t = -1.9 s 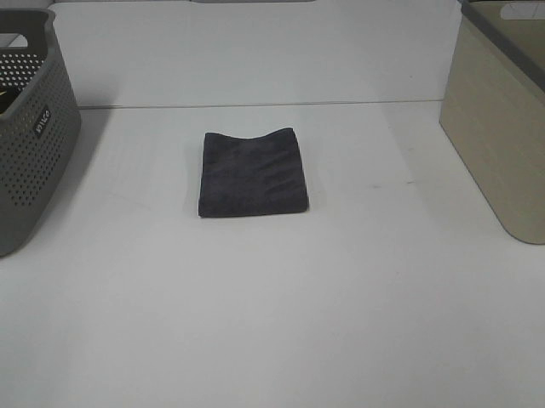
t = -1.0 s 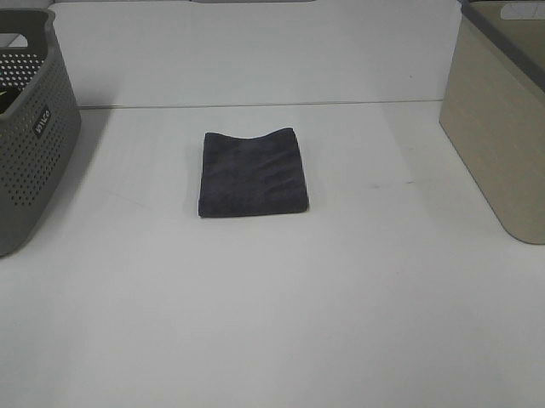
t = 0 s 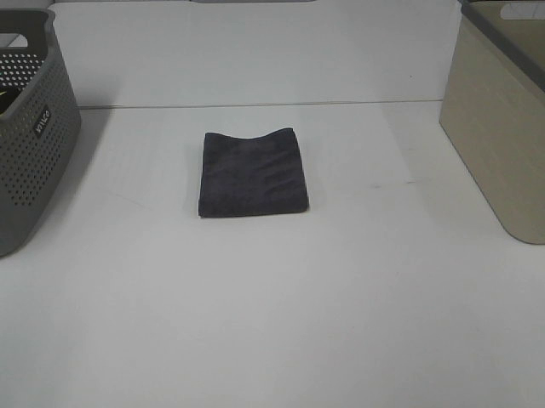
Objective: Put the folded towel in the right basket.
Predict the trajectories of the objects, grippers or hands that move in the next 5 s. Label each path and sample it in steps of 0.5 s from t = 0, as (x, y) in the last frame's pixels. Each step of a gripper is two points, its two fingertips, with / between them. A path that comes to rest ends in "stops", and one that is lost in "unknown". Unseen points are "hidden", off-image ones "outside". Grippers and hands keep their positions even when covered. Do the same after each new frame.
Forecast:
folded dark grey towel: (253, 174) (253, 174) (253, 174) (253, 174) (253, 174) (253, 174) (253, 174) (253, 174) (253, 174) (266, 160) (280, 143)
black robot gripper: outside outside outside outside outside outside (410, 14)/(456, 25) (362, 73)/(403, 86) (306, 141)/(340, 156) (300, 134)/(325, 147) (300, 115)/(318, 125)

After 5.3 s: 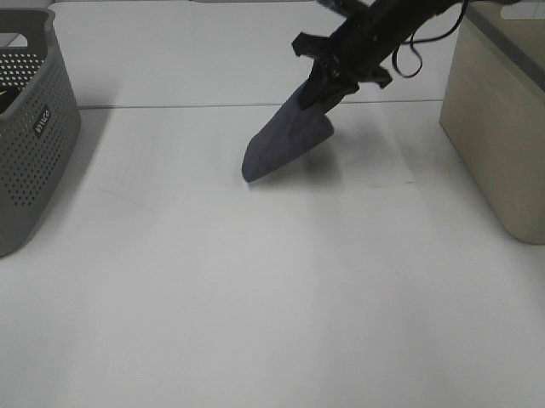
folded dark grey towel: (288, 134) (330, 56) hidden hidden hidden hidden hidden hidden hidden hidden hidden
black robot gripper: (301, 105)/(313, 114) (346, 26)/(358, 35) outside outside outside outside outside outside outside outside outside

